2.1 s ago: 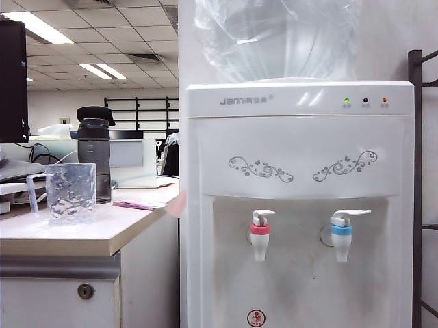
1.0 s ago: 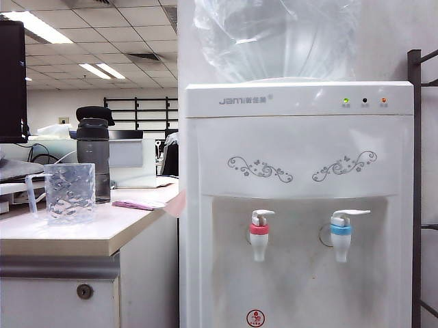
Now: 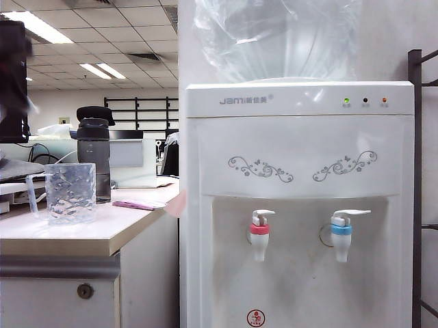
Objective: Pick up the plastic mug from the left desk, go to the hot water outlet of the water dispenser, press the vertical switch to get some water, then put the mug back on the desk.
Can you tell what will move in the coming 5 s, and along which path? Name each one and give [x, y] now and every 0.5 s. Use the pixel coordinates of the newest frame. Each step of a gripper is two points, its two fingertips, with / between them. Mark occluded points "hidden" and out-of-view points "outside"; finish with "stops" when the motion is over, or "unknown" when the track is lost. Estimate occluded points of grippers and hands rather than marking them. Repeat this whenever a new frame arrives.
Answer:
clear plastic mug: [67, 194] [67, 194] [67, 194] [67, 194] [68, 194] [71, 194] [73, 194] [72, 194] [68, 192] [84, 125] [176, 174]
robot's left gripper: [6, 109]/[25, 105] outside/[44, 149] outside/[43, 186] outside/[46, 185] outside/[35, 196] outside/[40, 197] [9, 202]/[48, 200] [26, 198]/[41, 197] [40, 195]/[41, 195] [54, 147]/[55, 147] [152, 166]/[154, 166]

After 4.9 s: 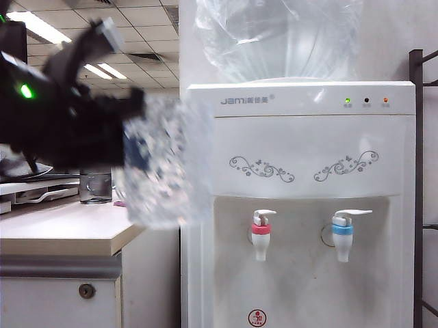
clear plastic mug: [166, 161] [232, 242] [247, 285] [238, 306] [252, 308] [255, 313] [258, 318] [260, 314] [260, 309] [256, 301] [256, 301]
robot's left gripper: [148, 159]/[150, 158] [203, 229]/[204, 229] [216, 275]/[218, 275] [213, 286]/[215, 286] [207, 298]/[209, 298] [229, 296]/[231, 296] [216, 307]/[218, 308] [211, 310]/[213, 310] [211, 299]/[213, 299] [208, 288]/[210, 288] [208, 288]/[210, 288]

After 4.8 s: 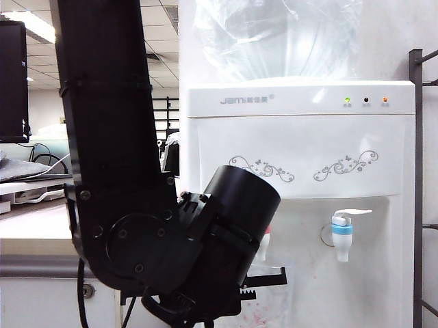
robot's right gripper: outside outside [339, 72]/[339, 72] [302, 107]/[302, 107] [285, 146]/[285, 146] [284, 163]/[284, 163] [282, 187]/[282, 187] [277, 187]/[277, 187] [276, 189]/[276, 189] [274, 196]/[274, 196] [270, 195]/[270, 195]

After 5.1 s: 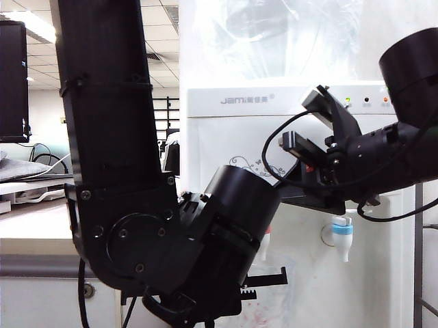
robot's right gripper: [270, 196]/[270, 196] [270, 205]/[270, 205] [269, 207]/[269, 207] [268, 208]/[268, 208] [267, 209]/[267, 209] [265, 210]/[265, 210] [264, 213]/[264, 213] [262, 217]/[262, 217] stops

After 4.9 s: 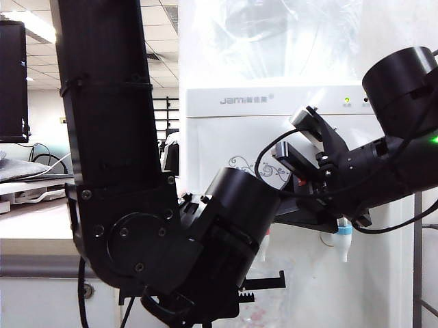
robot's right gripper: [263, 220]/[263, 220] [263, 221]/[263, 221] [264, 226]/[264, 226] [269, 240]/[269, 240] [269, 233]/[269, 233] [265, 213]/[265, 213] [270, 185]/[270, 185] [273, 185]/[273, 185] [274, 208]/[274, 208] [277, 216]/[277, 216] [276, 216]/[276, 216]

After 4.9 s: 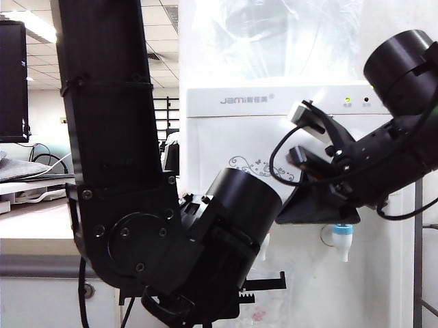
robot's right gripper: [277, 219]/[277, 219] [275, 184]/[275, 184] [275, 202]/[275, 202] [275, 203]/[275, 203] [273, 209]/[273, 209] [272, 213]/[272, 213] [272, 214]/[272, 214] [272, 216]/[272, 216] stops

